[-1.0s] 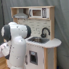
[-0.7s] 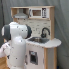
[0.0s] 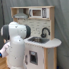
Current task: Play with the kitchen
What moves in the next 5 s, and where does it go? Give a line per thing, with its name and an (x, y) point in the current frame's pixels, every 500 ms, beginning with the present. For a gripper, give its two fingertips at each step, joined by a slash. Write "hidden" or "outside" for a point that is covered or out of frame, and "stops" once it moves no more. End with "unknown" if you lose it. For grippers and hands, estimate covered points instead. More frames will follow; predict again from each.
gripper: (16, 45)/(21, 46) (16, 45)/(21, 46) (16, 45)/(21, 46) (18, 45)/(18, 45) stops

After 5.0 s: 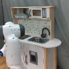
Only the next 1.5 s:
gripper: (18, 45)/(18, 45) (18, 45)/(18, 45) (17, 42)/(18, 48) (13, 44)/(14, 50)

